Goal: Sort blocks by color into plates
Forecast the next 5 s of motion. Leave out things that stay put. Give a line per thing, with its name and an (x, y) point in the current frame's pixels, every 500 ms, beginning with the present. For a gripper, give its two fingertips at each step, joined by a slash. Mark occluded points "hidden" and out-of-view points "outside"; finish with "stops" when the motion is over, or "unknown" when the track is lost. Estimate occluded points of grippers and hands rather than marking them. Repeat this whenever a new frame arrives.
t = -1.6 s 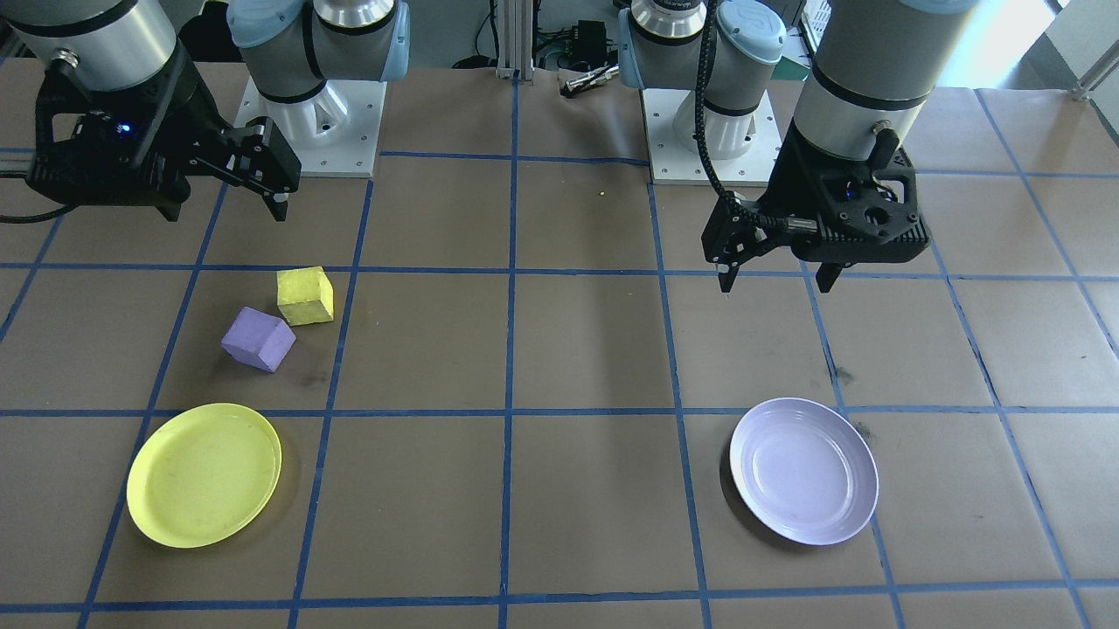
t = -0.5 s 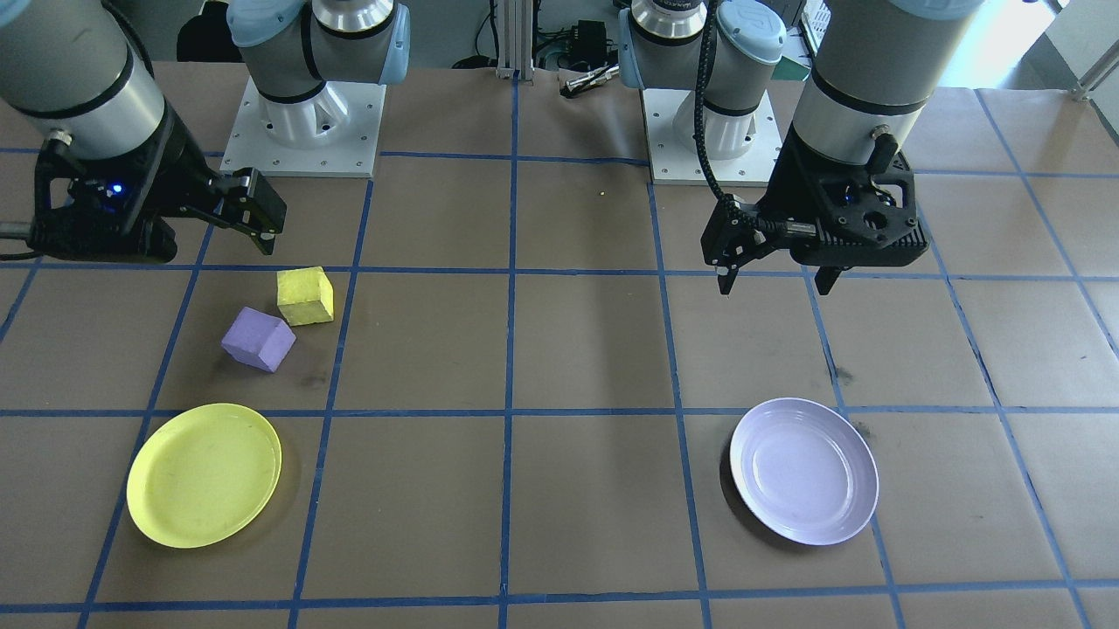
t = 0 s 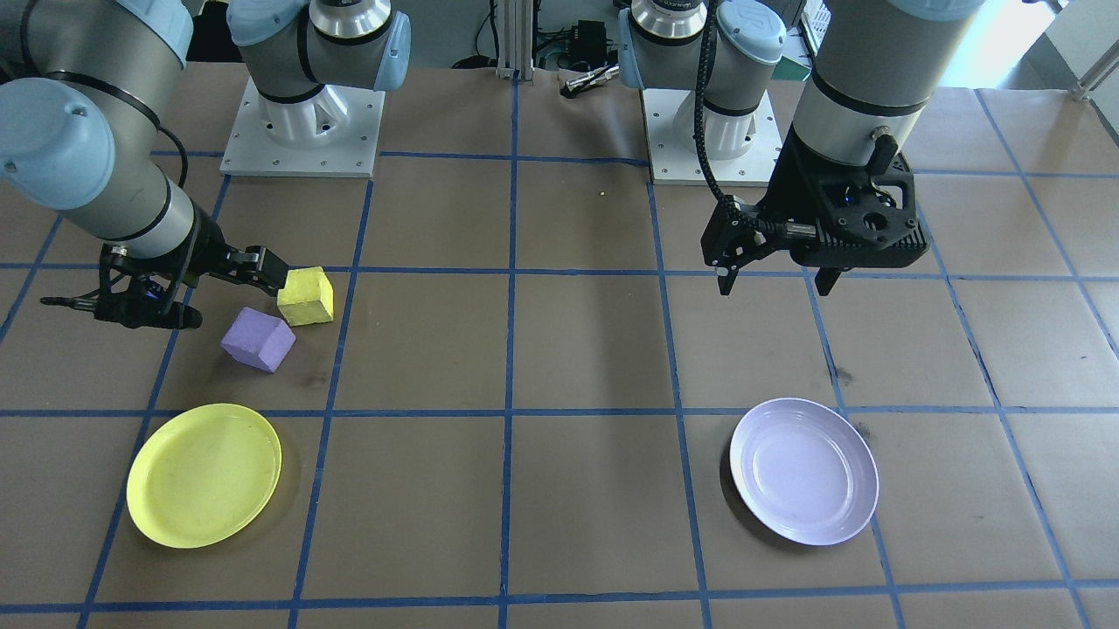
yellow block: (306, 295) (307, 296) (307, 298) (307, 299) (274, 317) (241, 336) (227, 391) (213, 447) (206, 472) stops
robot's right gripper: (274, 288)/(200, 279) (306, 276)/(239, 281) (320, 282)/(262, 289) (321, 287)/(296, 290) (309, 284)/(278, 286) (264, 317)/(223, 319) (230, 425)/(183, 426) (235, 450)/(161, 451) (234, 433)/(160, 429) (260, 375)/(195, 363) (267, 347)/(212, 328)

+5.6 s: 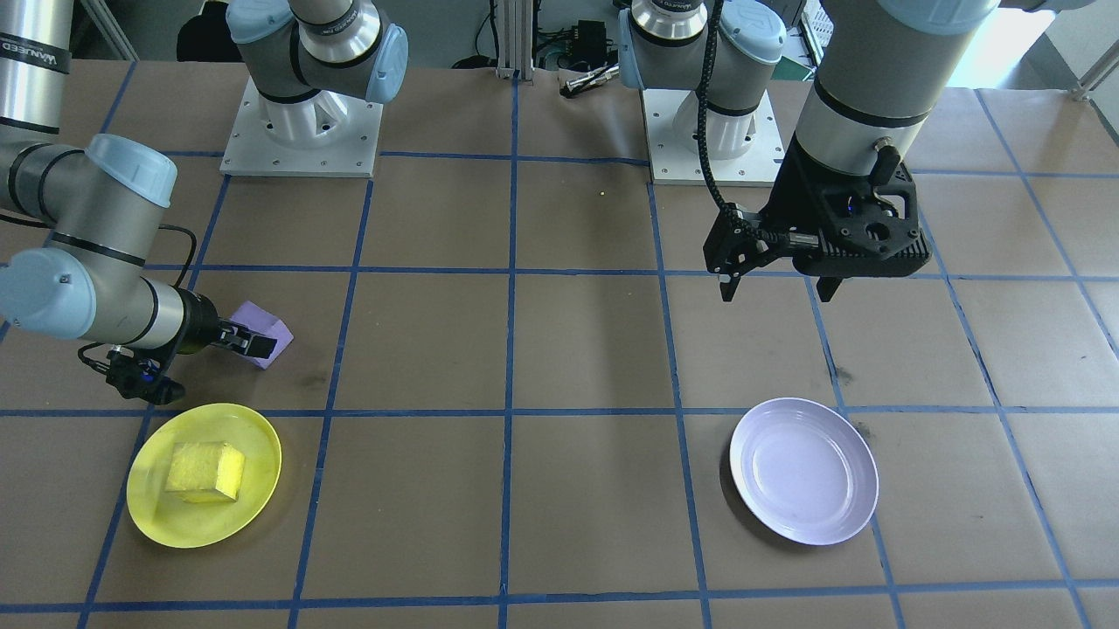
purple block: (257, 334) (280, 343) (352, 349) (471, 351) (557, 353) stops
robot's left gripper: (818, 294)/(728, 295) (818, 295)/(728, 295) (825, 295)/(736, 297) (834, 297)/(745, 300) (834, 297)/(745, 300) (831, 301)/(742, 304) (821, 305)/(733, 308) (730, 318)/(648, 323) (635, 332)/(560, 335) (604, 324)/(536, 329) (597, 327)/(533, 334)
robot's right gripper: (264, 341)/(243, 333) (263, 349)/(238, 339) (376, 344)/(346, 343) (523, 335)/(489, 339) (592, 341)/(530, 351) (591, 344)/(527, 354) (508, 339)/(435, 343) (364, 271)/(282, 261) (331, 225)/(244, 212) (328, 214)/(240, 201) (326, 213)/(239, 200)

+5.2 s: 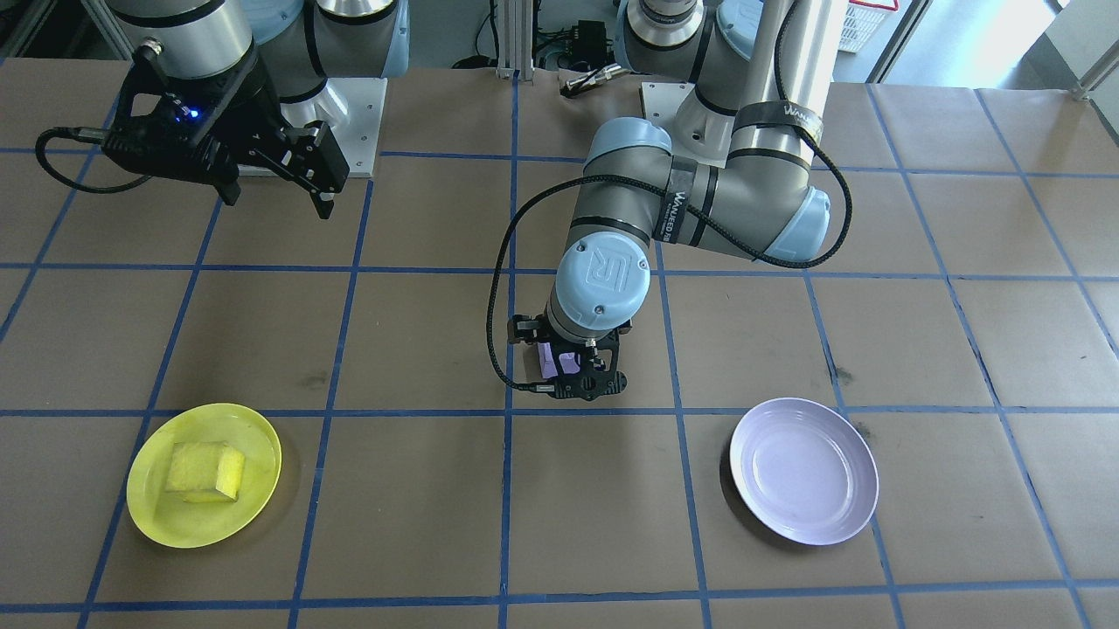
purple block: (561, 355) (562, 358) (577, 363) (604, 368) (631, 373) (734, 422) (822, 469) (822, 482) (822, 491) stops
robot's left gripper: (596, 332)/(533, 338) (595, 339)/(533, 346) (561, 355)/(560, 355) (554, 359)/(554, 359) (600, 367)/(600, 367) (756, 426)/(756, 426) (839, 475)/(805, 472) (866, 477)/(796, 472) (873, 471)/(800, 468) (876, 402)/(793, 407) (836, 354)/(746, 357)

